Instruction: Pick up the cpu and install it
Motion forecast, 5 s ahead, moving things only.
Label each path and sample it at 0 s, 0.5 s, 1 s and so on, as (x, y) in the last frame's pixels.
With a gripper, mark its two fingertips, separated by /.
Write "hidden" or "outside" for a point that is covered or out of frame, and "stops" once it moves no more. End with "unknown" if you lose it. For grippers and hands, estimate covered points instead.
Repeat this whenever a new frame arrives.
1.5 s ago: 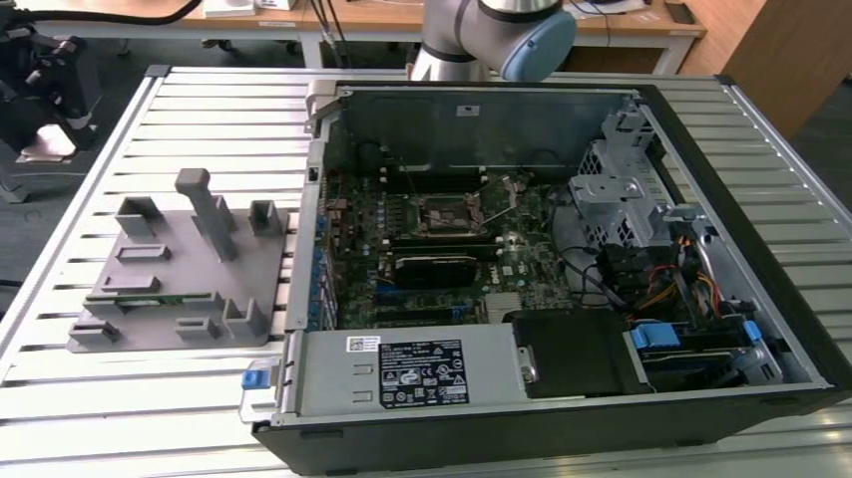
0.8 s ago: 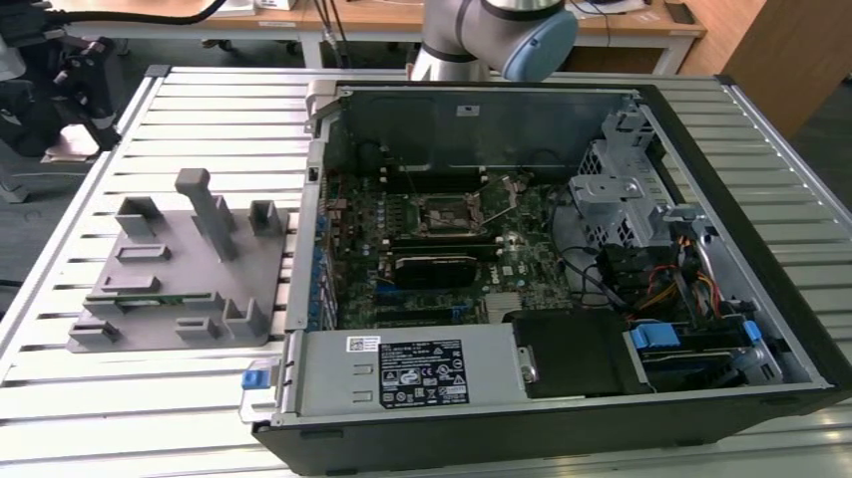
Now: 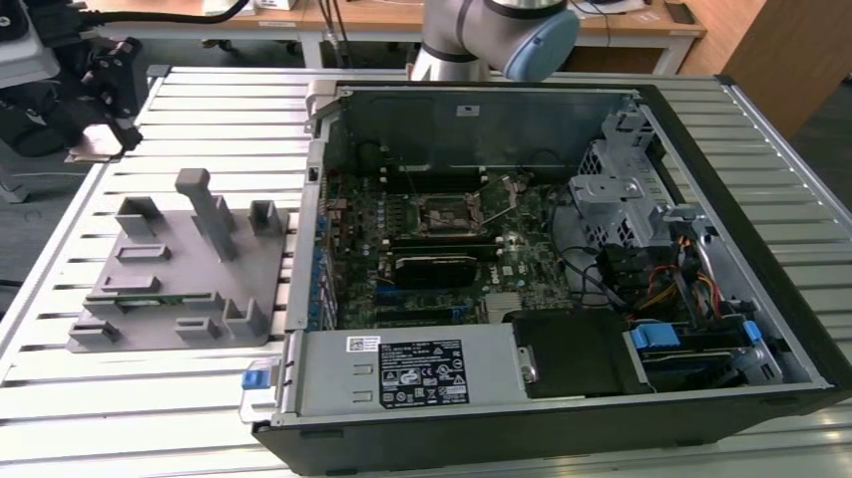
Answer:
square silver CPU: (96, 143) (107, 143) (118, 143) (130, 142) (141, 142) (152, 142) (160, 142) (169, 142) (177, 142) (190, 142) (203, 141)
gripper: (138, 151)/(89, 148) (151, 151)/(102, 148) (160, 150)/(112, 148) (166, 150)/(118, 147) (176, 150)/(128, 147) (187, 150)/(138, 147) (194, 149)/(146, 147) (204, 149)/(156, 147) (211, 149)/(163, 147) (223, 149)/(176, 146) (239, 148)/(191, 146)

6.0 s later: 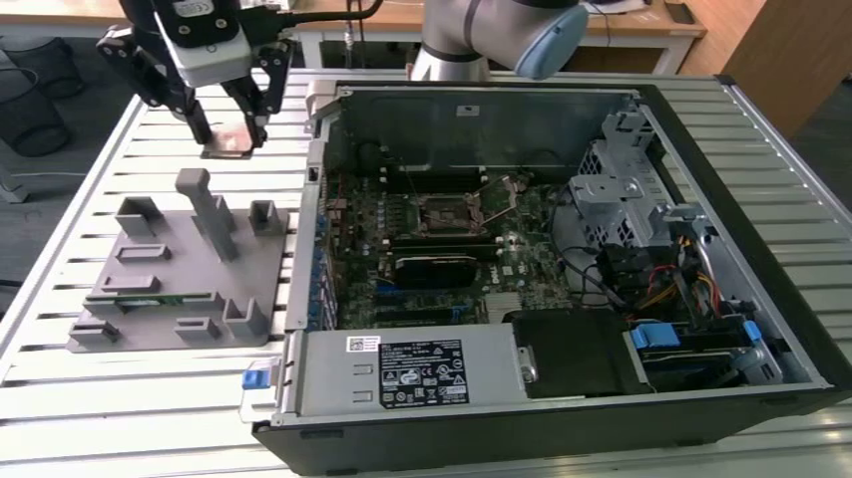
square silver CPU: (229, 141) (239, 141) (248, 140) (259, 139) (267, 139) (277, 139) (290, 139) (301, 136) (311, 134) (323, 131) (334, 129)
gripper: (261, 148)/(214, 145) (270, 148)/(223, 145) (279, 148)/(233, 145) (289, 148)/(243, 145) (298, 148)/(252, 145) (307, 147)/(261, 145) (319, 147)/(274, 144) (329, 145)/(284, 142) (339, 141)/(295, 138) (349, 138)/(305, 135) (359, 135)/(315, 133)

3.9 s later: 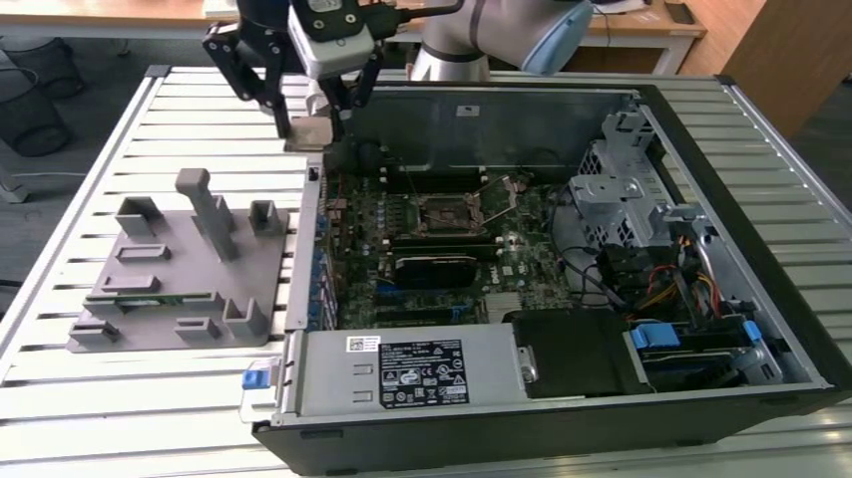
square silver CPU: (309, 134) (320, 132) (332, 129) (344, 127) (360, 126) (376, 126) (393, 126) (408, 126) (419, 125) (429, 123) (439, 122)
gripper: (337, 142)/(293, 139) (347, 138)/(303, 136) (357, 136)/(313, 133) (369, 134)/(325, 132) (386, 134)/(343, 132) (402, 134)/(360, 132) (418, 134)/(376, 132) (432, 134)/(389, 131) (441, 132)/(399, 130) (452, 130)/(410, 128) (457, 129)/(416, 126)

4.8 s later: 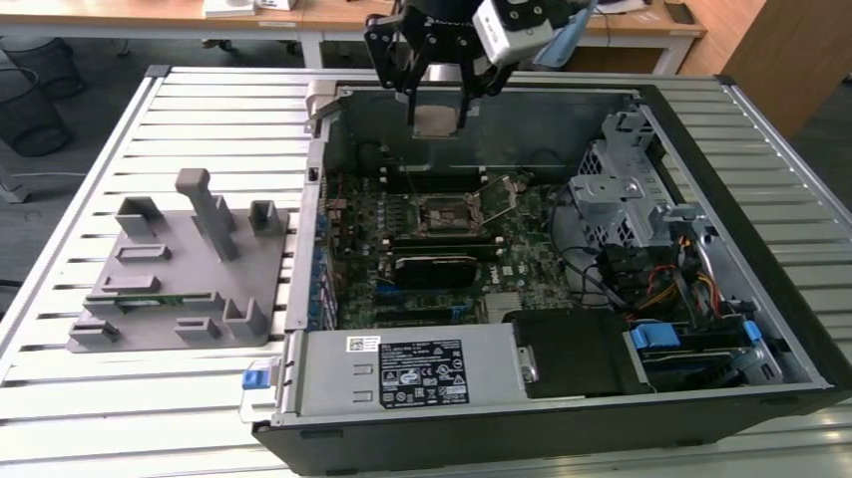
square silver CPU: (435, 122) (444, 122) (454, 121) (463, 121) stops
gripper: (456, 130)/(414, 127) (463, 129)/(422, 126) (475, 129)/(434, 126) (483, 128)/(442, 126) (484, 128)/(443, 126) (484, 128)/(443, 126) stops

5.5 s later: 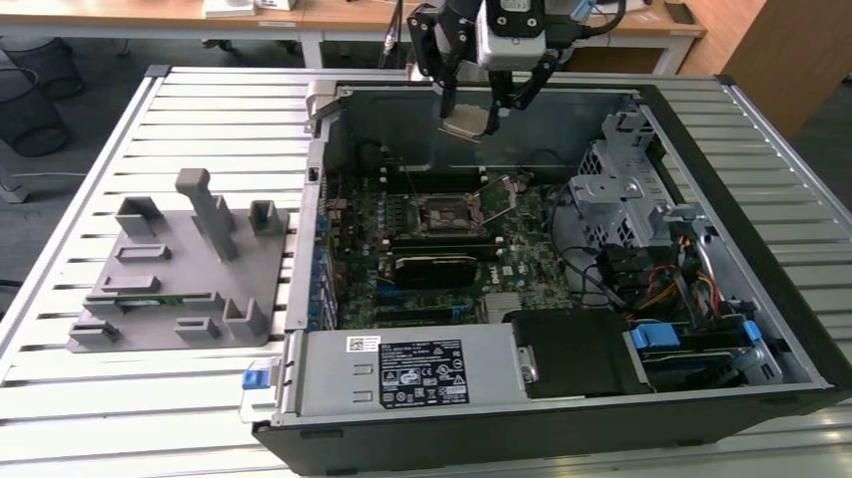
gripper: (487, 136)/(450, 122) (487, 137)/(451, 121) (487, 139)/(453, 121) (487, 140)/(455, 121) (487, 142)/(457, 121) (487, 143)/(459, 121) (486, 145)/(461, 121) (486, 146)/(464, 122) (485, 148)/(466, 122) stops

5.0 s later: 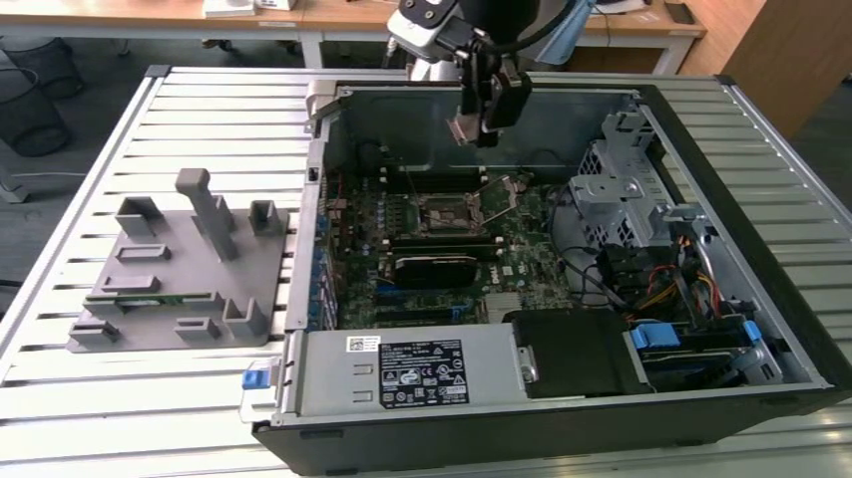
square silver CPU: (471, 130) (472, 131) (473, 132) (473, 133) (473, 135) (472, 140) (470, 145) (469, 149) (466, 153) (463, 158) (460, 164)
gripper: (483, 150)/(471, 124) (482, 152)/(473, 125) (481, 156)/(473, 129) (479, 154)/(471, 128) (477, 157)/(470, 131) (476, 161)/(469, 136) (474, 165)/(467, 139) (472, 169)/(466, 144) (469, 174)/(464, 149) (465, 179)/(460, 154) (464, 183)/(458, 159)

